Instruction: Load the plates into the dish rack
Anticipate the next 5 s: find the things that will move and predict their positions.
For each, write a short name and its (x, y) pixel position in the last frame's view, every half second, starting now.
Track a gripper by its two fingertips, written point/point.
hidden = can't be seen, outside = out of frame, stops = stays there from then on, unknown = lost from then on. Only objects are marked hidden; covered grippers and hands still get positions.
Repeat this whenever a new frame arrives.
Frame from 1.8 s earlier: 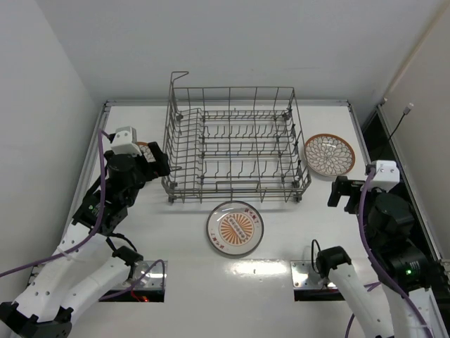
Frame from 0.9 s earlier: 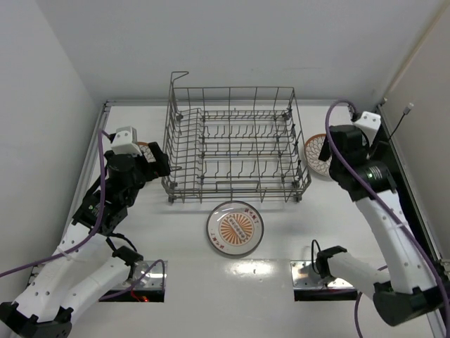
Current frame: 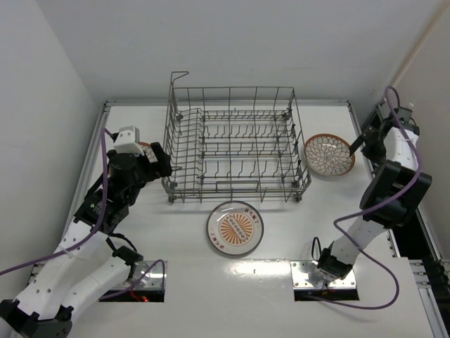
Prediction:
brown-rimmed petal-pattern plate: (329, 155) (329, 155) (328, 154) (342, 147) (347, 141) (343, 136) (332, 134) (311, 141) (295, 145) (287, 143) (284, 151)
robot's right gripper: (352, 156)/(372, 171) (342, 166)/(352, 179) (343, 169)/(343, 169) (361, 158)/(361, 158) (358, 160)/(358, 160) (364, 139)/(364, 139) (355, 141)/(356, 141) (331, 147)/(331, 147) (318, 141)/(318, 141) (300, 137)/(301, 137) (288, 147)/(288, 147)

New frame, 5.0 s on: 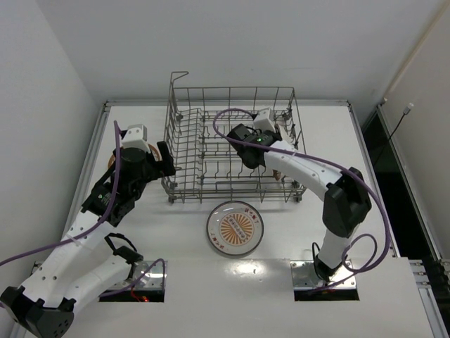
orange sunburst plate: (235, 228) (235, 228) (235, 228) (235, 228) (235, 228) (234, 228) (238, 230) (267, 218) (297, 180) hidden (279, 141)
robot's right gripper: (288, 147)/(288, 147) (280, 134)/(290, 134) (300, 164)/(312, 165) (274, 228)/(282, 230) (260, 231)/(267, 235) (254, 231)/(260, 234) (254, 234)/(254, 234) (288, 226)/(288, 226) (338, 189)/(339, 189) (301, 137)/(302, 137) (288, 134)/(288, 134)

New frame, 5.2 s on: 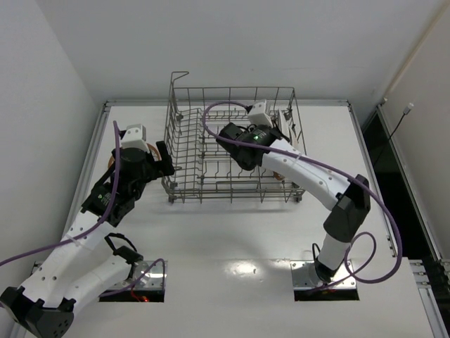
orange sunburst plate: (279, 141) (278, 146) (279, 137) (276, 145) (272, 152) stops
brown-rimmed petal-pattern plate: (134, 163) (134, 163) (134, 163) (134, 163) (134, 163) (134, 163) (134, 163) (134, 164) (133, 165) (125, 170) (121, 180)
robot's left gripper: (144, 161)/(171, 158) (144, 161)/(171, 158) (145, 162)/(172, 158) (145, 162)/(172, 158) (145, 162)/(172, 158) (142, 160)/(169, 156) (128, 165)/(156, 157) (128, 170)/(150, 161) (141, 177)/(161, 169) (147, 169)/(148, 169) (143, 169)/(144, 169)
robot's right gripper: (288, 138)/(288, 138) (287, 143)/(287, 143) (289, 130)/(289, 130) (283, 140)/(283, 140) (278, 150)/(278, 149) (270, 151)/(283, 150) (282, 141)/(302, 143) (271, 158)/(291, 155) (267, 162)/(286, 158) (266, 163)/(285, 159) (265, 166)/(284, 163)

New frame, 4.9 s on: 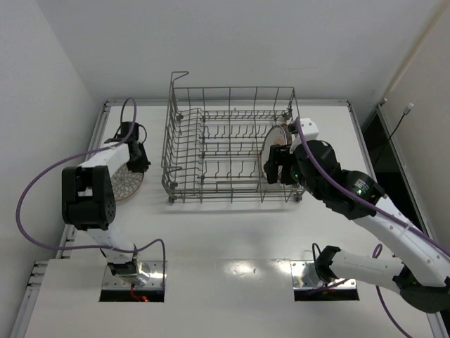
brown-rimmed petal-pattern plate: (120, 180) (125, 180) (127, 180) (125, 179) (122, 172) (119, 162) (123, 159) (124, 158) stops
robot's left gripper: (145, 171)/(145, 171) (138, 160)/(138, 160) (135, 159)/(135, 159) (130, 158)/(130, 158) (120, 147)/(120, 147) (116, 133)/(116, 133) (123, 131)/(123, 131) (126, 131)/(126, 131) (125, 131)/(125, 131) (125, 131)/(125, 131) (128, 133)/(128, 133)
robot's right gripper: (266, 165)/(285, 162) (265, 168)/(283, 164) (261, 172)/(279, 168) (253, 174)/(262, 171) (242, 178)/(246, 176) (221, 177)/(224, 175) (154, 175)/(164, 167) (119, 169)/(137, 157) (127, 160)/(140, 154) (136, 156)/(140, 155) (144, 155)/(145, 155)

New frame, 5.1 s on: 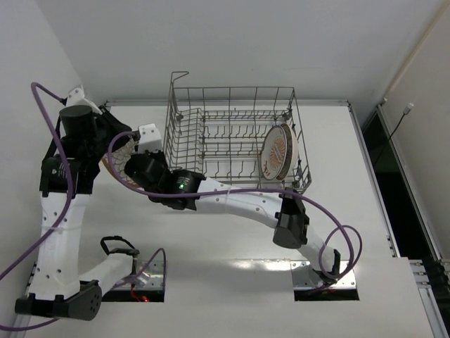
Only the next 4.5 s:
brown-rimmed petal-pattern plate: (127, 161) (151, 152) (189, 126) hidden (263, 132) (261, 141) (260, 145) (254, 146) (252, 151) (257, 153)
robot's left gripper: (127, 130)/(129, 128) (119, 122)/(129, 119) (121, 153)/(131, 149) (122, 161)/(133, 157) (128, 161)/(139, 158) (133, 162)/(143, 159) stops
robot's right gripper: (148, 153)/(149, 153) (172, 136)/(173, 135) (212, 108)/(213, 108) (278, 100)/(279, 100) (274, 111)/(274, 111) (278, 126)/(278, 126) (272, 126)/(272, 126) (262, 131)/(263, 131) (250, 139)/(261, 135) (243, 121)/(270, 115)

